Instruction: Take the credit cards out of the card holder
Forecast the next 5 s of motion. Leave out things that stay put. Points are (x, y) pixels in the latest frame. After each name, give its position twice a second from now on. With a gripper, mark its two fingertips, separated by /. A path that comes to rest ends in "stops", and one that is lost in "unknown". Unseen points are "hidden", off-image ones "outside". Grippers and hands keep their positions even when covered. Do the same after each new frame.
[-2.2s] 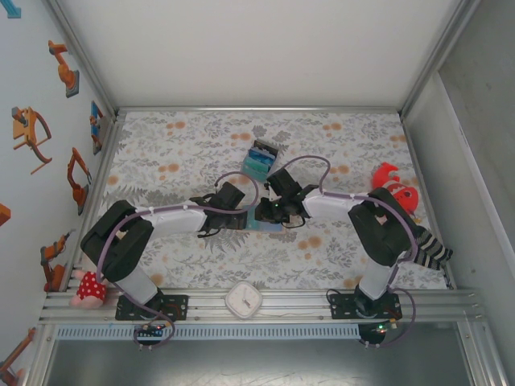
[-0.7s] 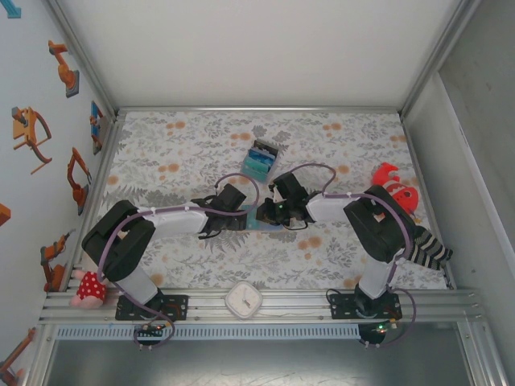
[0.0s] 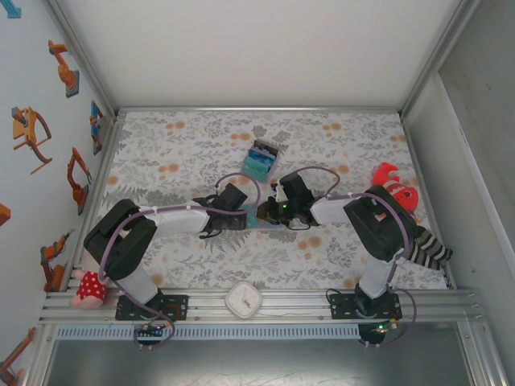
teal credit card: (250, 216) (251, 216) (257, 216) (261, 215) (261, 215) (259, 214) (265, 201) (272, 189) (273, 176) (257, 161) (257, 163)
robot's left gripper: (220, 215)/(242, 217) (218, 215)/(241, 216) (220, 215)/(243, 217) (221, 213)/(244, 215) (227, 211)/(251, 213) (229, 212)/(252, 214) (229, 212)/(252, 214) (226, 208)/(249, 211) (218, 193)/(244, 195) (199, 192)/(228, 190) (193, 192)/(222, 189)
robot's right gripper: (253, 216)/(254, 217) (254, 216)/(254, 216) (262, 214)/(262, 214) (266, 215)/(266, 215) (266, 215)/(266, 215) (262, 213)/(264, 214) (260, 214)/(260, 214) (275, 207)/(275, 207) (275, 170)/(275, 170) (261, 159)/(261, 159) (256, 157)/(256, 157)

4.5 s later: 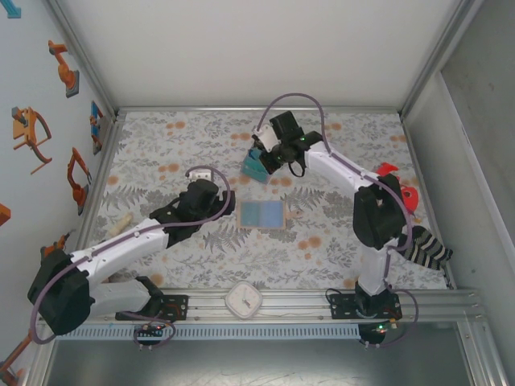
robot's left gripper: (199, 192)/(228, 190) (193, 192)/(222, 189) (190, 191)/(219, 187) (190, 191)/(218, 186) (181, 191)/(209, 184) (161, 204)/(186, 190) (154, 211)/(178, 195) (155, 212)/(179, 196) (155, 213)/(179, 197) (168, 203)/(194, 191) (193, 194)/(220, 188)
robot's right gripper: (261, 159)/(261, 159) (257, 157)/(257, 157) (259, 165)/(259, 165) (263, 169)/(266, 164) (271, 168)/(279, 164) (253, 205)/(264, 200) (234, 215)/(247, 209) (237, 220)/(249, 214) (242, 219)/(248, 217) (250, 217)/(256, 215) (266, 215)/(272, 213)

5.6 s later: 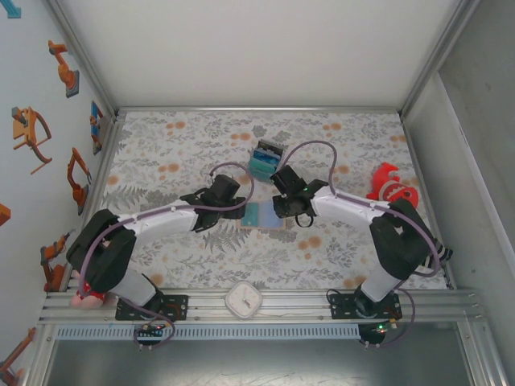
robot's left gripper: (216, 199)/(240, 201) (222, 207)/(243, 210) (225, 211)/(244, 213) (226, 213)/(245, 214) (226, 214)/(245, 214) (226, 214)/(245, 214) (225, 214)/(244, 215) (227, 214)/(245, 215) (226, 214)/(244, 215) (226, 214)/(244, 215) (229, 212)/(249, 213)
robot's right gripper: (277, 208)/(283, 207) (267, 205)/(271, 205) (256, 210)/(259, 210) (253, 211)/(256, 212) (256, 216)/(259, 217) (254, 216)/(257, 217) (254, 217)/(254, 217) (258, 216)/(258, 216) (261, 214)/(261, 214) stops

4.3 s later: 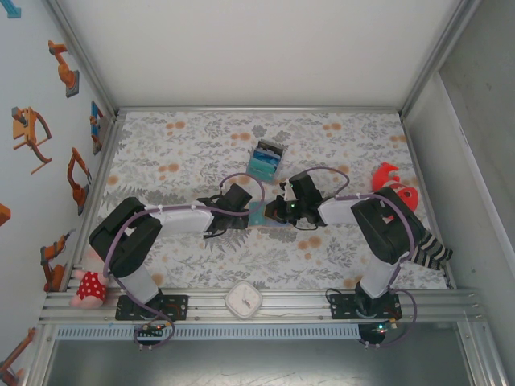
beige card holder with blue sleeves: (264, 214) (265, 214) (266, 214) (267, 214) (269, 214) (271, 215) (273, 214) (274, 214) (276, 213) stops
teal credit card: (257, 213) (258, 213) (259, 213) (260, 213) (263, 213) (265, 213) (267, 213) (268, 212) (271, 211) stops
robot's left gripper: (226, 214)/(244, 215) (227, 214)/(245, 215) (233, 209)/(254, 210) (232, 210)/(250, 212) (232, 211)/(247, 212) (231, 210)/(251, 212) (236, 204)/(260, 210) (239, 203)/(261, 209) stops
robot's right gripper: (262, 214)/(262, 214) (263, 213)/(263, 213) (263, 213)/(263, 213) (265, 215)/(266, 215) (269, 215)/(269, 215) (270, 215)/(270, 215) (270, 215)/(270, 215) (271, 214)/(271, 214) (275, 213)/(275, 213) stops

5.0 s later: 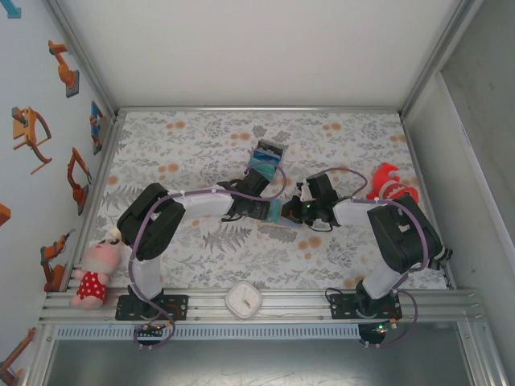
beige card holder with blue sleeves: (279, 213) (277, 213) (276, 212) (274, 212) (266, 213) (261, 213) stops
teal credit card: (274, 211) (273, 210) (271, 210) (274, 208) (282, 201) (285, 184) (277, 158) (269, 153) (265, 159) (263, 163) (266, 166)
robot's left gripper: (243, 203)/(263, 208) (243, 203)/(263, 208) (241, 203)/(261, 208) (240, 204)/(261, 208) (231, 204)/(252, 208) (216, 201)/(241, 207) (204, 199)/(232, 201) (199, 206)/(227, 203) (189, 206)/(217, 200) (184, 206)/(212, 199) (179, 205)/(207, 197)
robot's right gripper: (279, 214)/(279, 214) (276, 211)/(278, 212) (272, 212)/(272, 212) (277, 212)/(277, 212) (285, 208)/(285, 208) (288, 186)/(288, 186) (281, 157)/(281, 156) (271, 153)/(271, 153) (270, 159)/(270, 159) (268, 162)/(268, 162) (269, 168)/(269, 168)

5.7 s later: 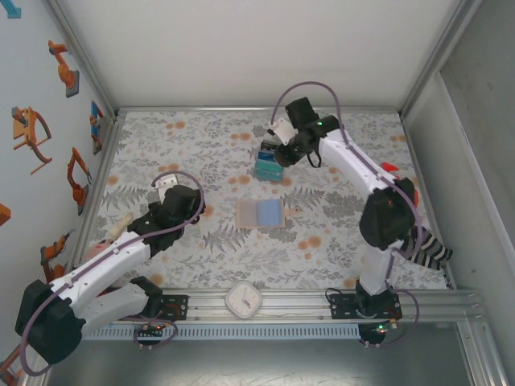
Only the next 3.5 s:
robot's left gripper: (165, 199)/(193, 190) (148, 187)/(177, 178) (135, 181)/(165, 174) (135, 180)/(164, 174) (142, 184)/(169, 180) stops
robot's right gripper: (277, 157)/(284, 151) (322, 172)/(353, 168) (345, 185)/(377, 187) (357, 180)/(388, 186) (355, 180)/(385, 185) (355, 180)/(383, 186) (347, 177)/(373, 179) (346, 177)/(372, 179)

